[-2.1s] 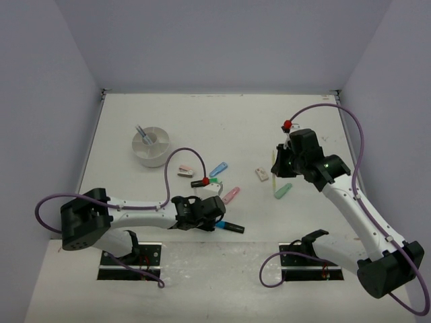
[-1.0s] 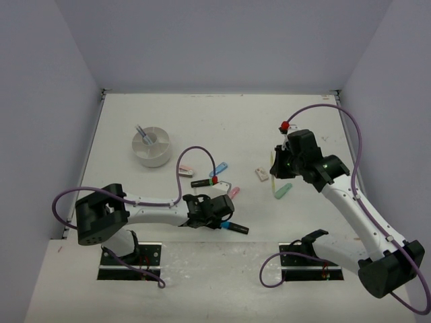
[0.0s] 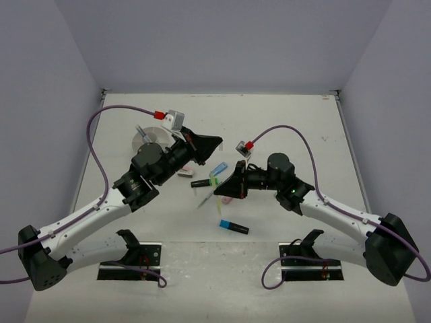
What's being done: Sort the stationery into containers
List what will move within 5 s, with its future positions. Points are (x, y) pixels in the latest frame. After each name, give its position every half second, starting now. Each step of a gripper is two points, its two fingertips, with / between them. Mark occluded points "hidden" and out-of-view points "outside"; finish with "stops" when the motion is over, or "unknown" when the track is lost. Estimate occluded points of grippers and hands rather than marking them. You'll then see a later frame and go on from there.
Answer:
yellow pen: (216, 195) (218, 184) (220, 179) (221, 178) (222, 176) (222, 176) (222, 174) (223, 171) (221, 166) stops
robot's left gripper: (221, 137)/(221, 137) (220, 141)/(220, 141) (221, 141)/(221, 141) (221, 144)/(221, 144) (221, 144)/(221, 144) (221, 143)/(221, 143) (222, 143)/(222, 143) (222, 145)/(222, 145) (219, 144)/(224, 147) (225, 150)/(225, 150) (222, 146)/(230, 154)
robot's right gripper: (214, 191)/(215, 190) (217, 179)/(217, 178) (219, 177)/(219, 177) (219, 176)/(220, 176) (220, 176)/(220, 176) (221, 176)/(221, 175) (221, 175)/(221, 175) (222, 171)/(222, 170) (220, 162)/(221, 161) (219, 162)/(219, 161) (213, 168)/(213, 167)

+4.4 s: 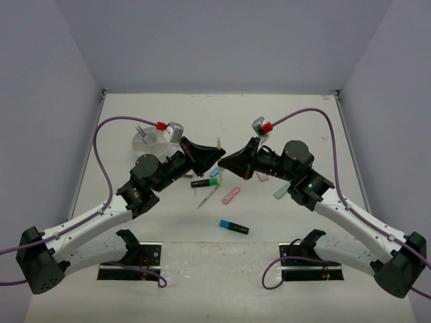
robot's left gripper: (224, 149)/(224, 149) (226, 151)/(228, 153) (222, 143)/(226, 147) (225, 146)/(226, 147) (219, 143)/(219, 144) (215, 138)/(215, 139) (223, 129)/(230, 135) (232, 137)/(232, 138) (226, 136)/(227, 137) (157, 103)/(158, 103) (129, 106)/(130, 106)
robot's right gripper: (219, 162)/(219, 161) (213, 166)/(213, 166) (212, 171)/(213, 170) (212, 172)/(213, 171) (212, 164)/(212, 163) (210, 161)/(210, 160) (215, 160)/(215, 159) (217, 160)/(217, 159) (217, 158)/(217, 157) (223, 152)/(239, 137) (231, 159)/(247, 145)

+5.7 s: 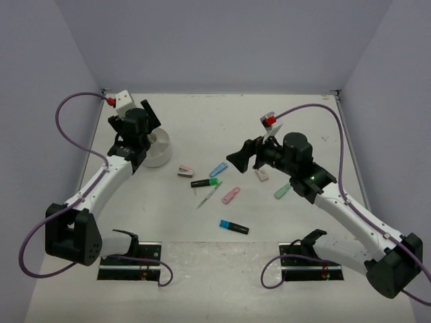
grey-green pen: (209, 194) (209, 194) (209, 194) (209, 194) (211, 196) (219, 186) (252, 161) (273, 164) (275, 165) (277, 166) (279, 167)
robot's left gripper: (128, 124)/(149, 114) (135, 138)/(160, 135) (136, 163)/(161, 162) (140, 163)/(165, 162) (138, 162)/(163, 161) (141, 164)/(166, 162) (182, 176)/(203, 187) (189, 177)/(192, 201) (199, 187)/(183, 204) (201, 190)/(188, 197) (196, 191)/(186, 196)
robot's right gripper: (228, 156)/(245, 146) (222, 157)/(245, 160) (205, 182)/(215, 184) (209, 190)/(215, 193) (211, 195)/(213, 196) (219, 185)/(221, 186) (248, 160)/(250, 160) (271, 164)/(273, 163) (273, 166)/(274, 165) (276, 166)/(277, 166) (278, 167)/(280, 166)

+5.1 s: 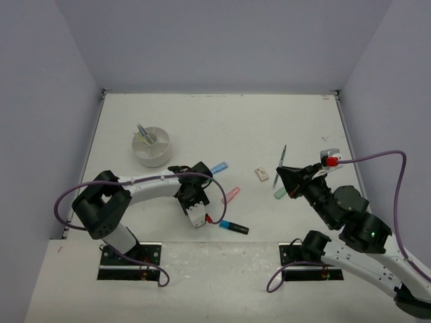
grey-green pen: (279, 167) (282, 168) (287, 168) (288, 168) (288, 168) (280, 173) (254, 186) (236, 189) (230, 189) stops
clear pen cap: hidden hidden hidden hidden hidden hidden (228, 145) (226, 150) (226, 154) (228, 157) (230, 159)
robot's left gripper: (197, 191)/(187, 196) (196, 189)/(190, 192) (192, 193)/(191, 193) (186, 203)/(185, 203) (191, 203)/(190, 204) (217, 175)/(217, 176) (229, 156)/(230, 157) (228, 154)/(228, 154) (227, 156)/(228, 156) (230, 160)/(231, 160) (231, 161)/(231, 161)
robot's right gripper: (278, 167)/(280, 166) (280, 167)/(282, 167) (286, 168)/(287, 167) (287, 167)/(289, 167) (287, 167)/(288, 167) (284, 170)/(285, 170) (246, 193)/(247, 192) (228, 192)/(229, 192) (229, 188)/(230, 187) stops

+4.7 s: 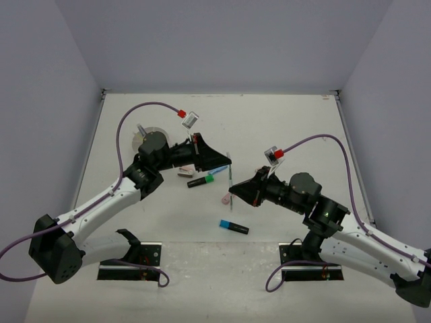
grey-green pen: (230, 188) (231, 187) (232, 186) (233, 185) (230, 183) (227, 180) (227, 176) (226, 176) (225, 178) (226, 182) (227, 184)
clear pen cap: (229, 158) (230, 159) (231, 161) (229, 164) (228, 162) (227, 159) (225, 156) (224, 157) (222, 159) (222, 164) hidden
robot's left gripper: (231, 160)/(231, 161) (231, 161)/(232, 161) (232, 162)/(232, 162) (231, 168)/(232, 168) (229, 164)/(229, 165) (229, 163)/(229, 164) (229, 168)/(229, 169) (228, 170)/(228, 170) (223, 164)/(225, 174) (221, 152)/(224, 161) (225, 160)/(225, 161)
robot's right gripper: (230, 187)/(231, 187) (230, 187)/(231, 187) (231, 186)/(232, 186) (233, 185)/(234, 184) (229, 181)/(230, 180) (227, 180)/(228, 179) (226, 176)/(227, 175) (221, 178)/(225, 172) (220, 178)/(221, 177) (221, 185)/(221, 184) (221, 186)/(222, 185)

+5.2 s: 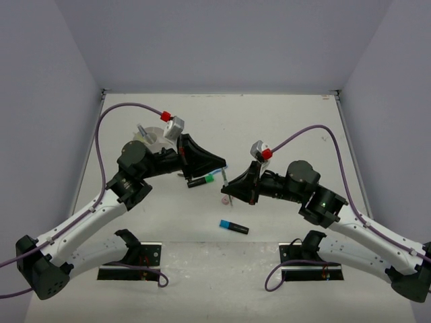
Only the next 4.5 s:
grey-green pen: (227, 185) (226, 173) (226, 170) (227, 172) hidden hidden hidden (151, 134) stops
clear pen cap: hidden (221, 154) (220, 153) hidden hidden hidden hidden hidden (148, 125) (148, 125)
robot's left gripper: (226, 163)/(226, 163) (226, 153)/(226, 153) (222, 152)/(225, 156) (230, 156)/(230, 156) (173, 111)/(174, 111) (137, 103)/(138, 103) (136, 124)/(149, 120) (129, 123)/(155, 117) (133, 157)/(158, 155) (137, 159)/(162, 159)
robot's right gripper: (222, 187)/(223, 186) (223, 174)/(223, 173) (222, 173)/(222, 173) (222, 173)/(223, 172) (234, 166)/(254, 153) (238, 169)/(258, 159) (237, 169)/(258, 160) (239, 177)/(258, 182) (219, 188)/(235, 195) (227, 196)/(232, 199)

